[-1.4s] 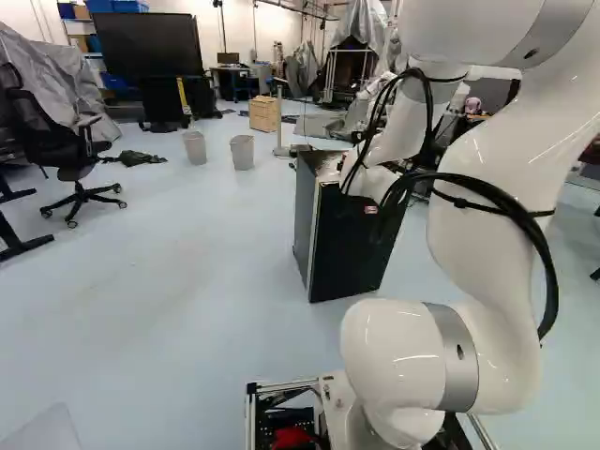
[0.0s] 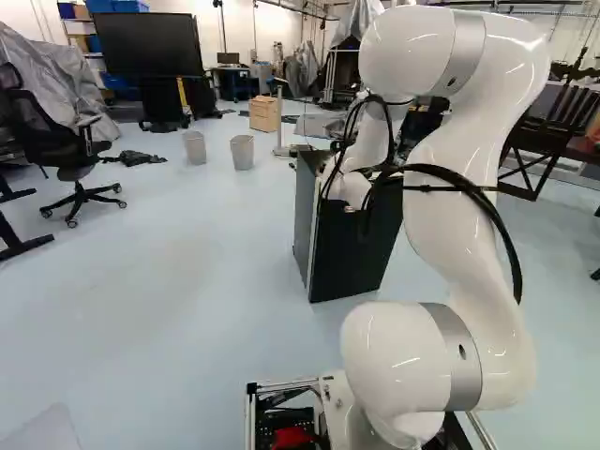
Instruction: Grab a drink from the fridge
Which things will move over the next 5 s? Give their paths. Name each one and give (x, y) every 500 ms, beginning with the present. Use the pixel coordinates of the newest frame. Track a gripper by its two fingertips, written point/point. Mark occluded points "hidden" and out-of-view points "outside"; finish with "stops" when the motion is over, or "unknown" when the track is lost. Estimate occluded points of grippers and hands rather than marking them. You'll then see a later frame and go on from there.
robot's right gripper: (326, 165)/(358, 168) (327, 162)/(358, 164) (330, 161)/(360, 164) (339, 159)/(351, 160) (340, 150)/(352, 151) (341, 144)/(353, 145) (340, 145)/(352, 146) (336, 149)/(349, 149) (331, 158)/(344, 159) (326, 174)/(340, 175) (323, 190)/(337, 189)

